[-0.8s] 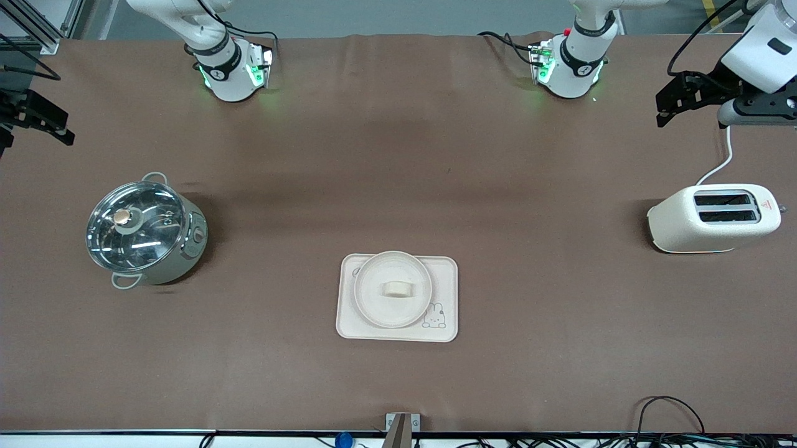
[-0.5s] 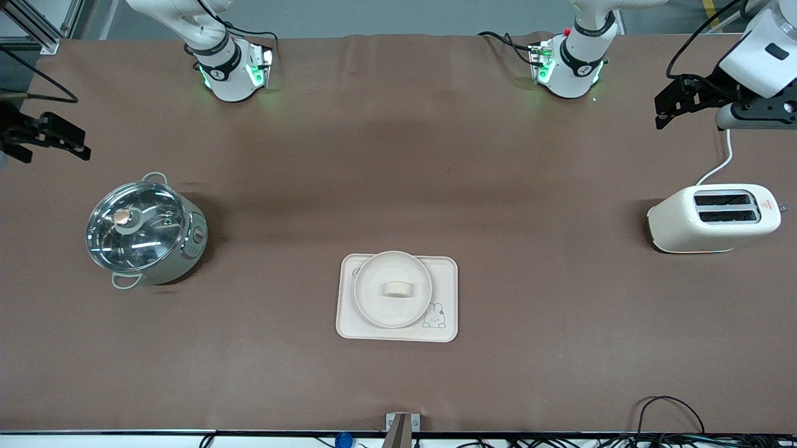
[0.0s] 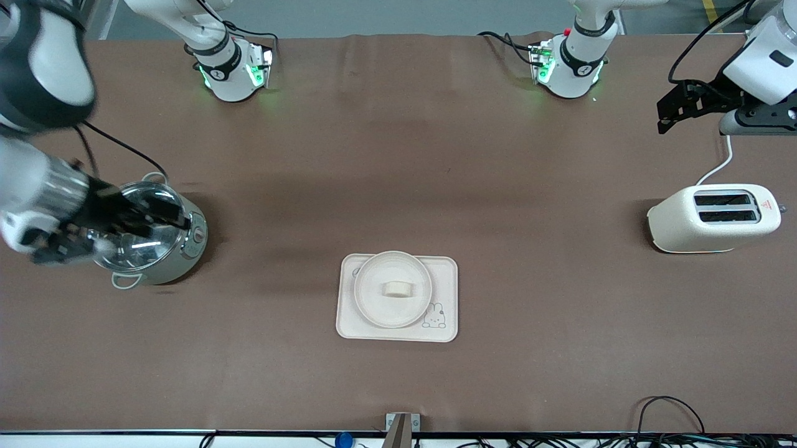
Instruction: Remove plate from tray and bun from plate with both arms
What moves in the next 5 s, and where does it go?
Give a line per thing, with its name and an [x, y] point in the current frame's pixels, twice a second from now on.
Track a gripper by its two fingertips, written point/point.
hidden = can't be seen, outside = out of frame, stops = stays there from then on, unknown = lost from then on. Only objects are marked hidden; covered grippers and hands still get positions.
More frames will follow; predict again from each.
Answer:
round cream plate: [394, 289] [394, 289] [394, 289] [394, 289] [395, 274] [400, 240] [402, 212] [398, 207] stops
small pale bun: [397, 289] [397, 289] [397, 289] [397, 289] [400, 274] [405, 241] [409, 213] [405, 208] [405, 208] hidden hidden
robot's left gripper: [661, 131]/[717, 132] [657, 144]/[711, 145] [653, 173]/[704, 173] [650, 184]/[701, 185] [632, 202]/[681, 201] [571, 201]/[619, 201] [499, 210]/[540, 199] [449, 229]/[477, 208] [412, 221]/[431, 195] [398, 216]/[412, 192] [400, 212]/[407, 199]
robot's right gripper: [153, 234]/[190, 228] [299, 286]/[328, 286] [337, 296]/[363, 296] [355, 297]/[369, 297] [357, 299]/[360, 299] [355, 269]/[357, 268] [368, 215]/[371, 214] [362, 214]/[370, 212] [343, 225]/[372, 217] [293, 246]/[322, 242] [155, 220]/[186, 215]

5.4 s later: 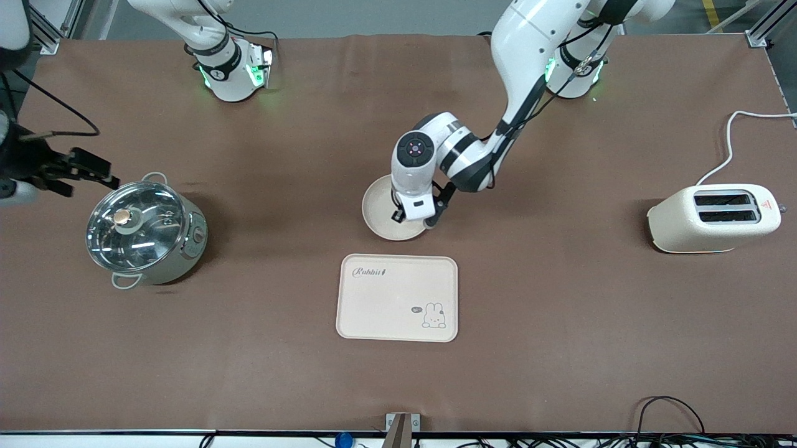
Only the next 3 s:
small pale bun: hidden [523, 250] [539, 256] [560, 264] [569, 268] stops
robot's left gripper: [404, 213]/[408, 207] [499, 255]/[504, 246] [565, 269]/[572, 259] [565, 280]/[581, 259] [592, 293]/[621, 270] [663, 243]/[713, 234] [673, 170]/[729, 171]
robot's right gripper: [73, 192]/[116, 185] outside/[56, 158] [2, 164]/[60, 160] [4, 164]/[62, 160] [12, 166]/[69, 161] stops

